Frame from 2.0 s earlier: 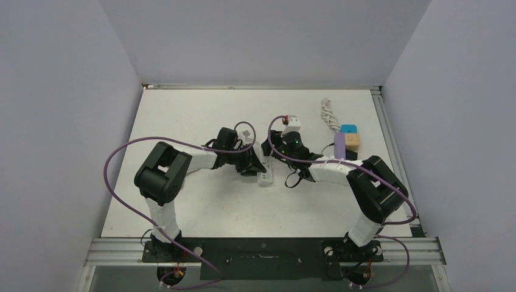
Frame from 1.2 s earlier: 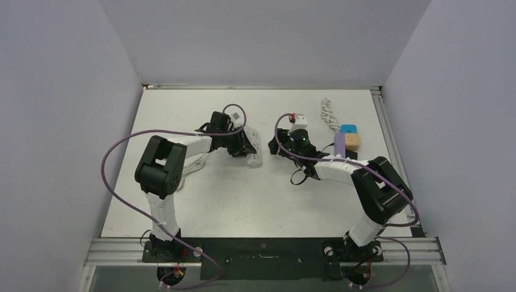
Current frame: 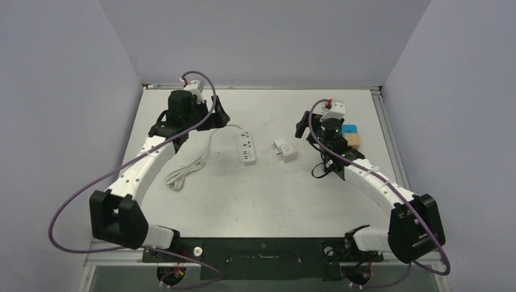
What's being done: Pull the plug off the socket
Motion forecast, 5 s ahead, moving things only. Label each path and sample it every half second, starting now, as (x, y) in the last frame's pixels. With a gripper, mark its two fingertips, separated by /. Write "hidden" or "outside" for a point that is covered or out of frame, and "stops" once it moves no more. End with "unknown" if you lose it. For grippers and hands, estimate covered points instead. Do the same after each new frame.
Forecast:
white power strip: (247, 148) (247, 148) (247, 148) (247, 148) (247, 148) (247, 148) (245, 148) (238, 149) (235, 151) hidden (235, 151)
white plug adapter: (285, 150) (285, 150) (285, 150) (285, 150) (285, 150) (282, 151) (267, 154) (253, 157) (250, 159) (250, 159) hidden
purple power strip: (340, 152) (340, 152) (340, 152) (336, 152) (332, 153) (318, 157) (286, 168) (270, 181) (268, 185) stops
blue square plug: (349, 130) (349, 130) (349, 130) hidden hidden hidden hidden (273, 153) (274, 157) stops
orange cube socket: (352, 141) (352, 141) hidden hidden hidden hidden hidden (280, 167) stops
twisted white cord bundle: (329, 115) (329, 115) (329, 115) (328, 115) (326, 116) (311, 127) (280, 135) (261, 141) stops
robot's left gripper: (209, 121)/(229, 118) (205, 133)/(226, 132) (209, 135)/(229, 134) (212, 137)/(231, 136) (212, 137)/(231, 136) (213, 138)/(232, 137) (220, 141)/(238, 140) (233, 150)/(250, 151) (242, 157)/(258, 158) (251, 177)/(269, 177) (256, 186)/(275, 185)
robot's right gripper: (297, 125)/(317, 128) (339, 138)/(358, 148) (333, 150)/(351, 157) (333, 156)/(340, 158) (328, 153)/(334, 154) (310, 150)/(317, 150) (281, 166)/(287, 165) (268, 187)/(275, 185) (265, 185)/(286, 180) (291, 153)/(309, 154) (275, 169)/(293, 167)

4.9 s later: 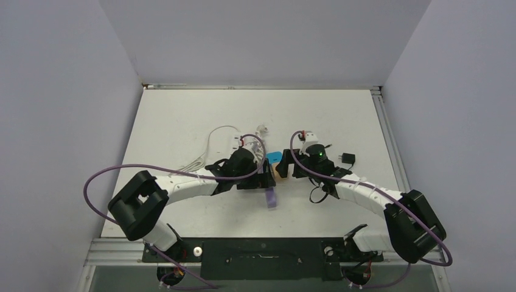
blue square plug: (275, 157) (275, 158) (277, 158) (303, 149) (295, 143) (277, 135) (249, 149) (249, 145) stops
orange cube socket: (281, 170) (281, 171) hidden hidden (300, 156) (284, 148) (261, 159) (260, 156) stops
robot's left gripper: (257, 185)/(276, 184) (258, 186)/(273, 185) (263, 186)/(271, 185) (264, 186)/(270, 185) (249, 181)/(263, 179) (239, 122)/(250, 120) (244, 140)/(252, 139) (241, 142)/(249, 142) (248, 141)/(249, 141) stops
robot's right gripper: (277, 168)/(294, 166) (271, 175)/(290, 171) (272, 172)/(288, 168) (297, 161)/(310, 161) (294, 157)/(307, 155) (278, 150)/(289, 145) (255, 167)/(265, 157) (255, 163)/(265, 153) stops

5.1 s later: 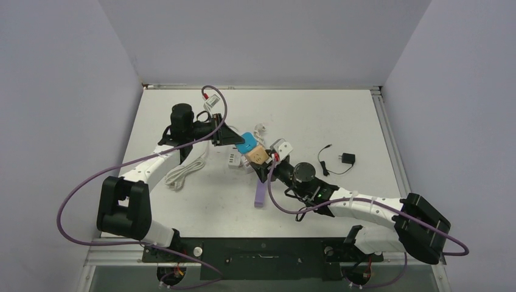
blue square plug: (247, 144) (244, 143) (242, 143) (241, 143) (239, 145) (238, 143) (233, 137) (220, 141) (217, 152) (216, 159) (216, 159)
orange cube socket: (257, 155) (255, 154) (253, 154) (251, 155) (250, 155) (249, 154) (257, 156) hidden hidden (289, 157) (289, 157)
robot's left gripper: (244, 140)/(245, 140) (243, 140)/(244, 140) (240, 139)/(241, 139) (239, 140)/(239, 140) (237, 142)/(238, 141) (236, 140)/(237, 140) (233, 132)/(234, 132) (219, 139)/(220, 138) (216, 150)/(218, 150) (203, 154)/(223, 151) (179, 129)/(202, 125)
robot's right gripper: (252, 162)/(262, 153) (250, 163)/(261, 153) (248, 162)/(258, 152) (247, 163)/(257, 152) (246, 164)/(255, 153) (246, 162)/(255, 152) (252, 167)/(262, 158) (274, 147)/(286, 144) (280, 153)/(292, 150) (281, 151)/(302, 149) (320, 131)/(340, 136)

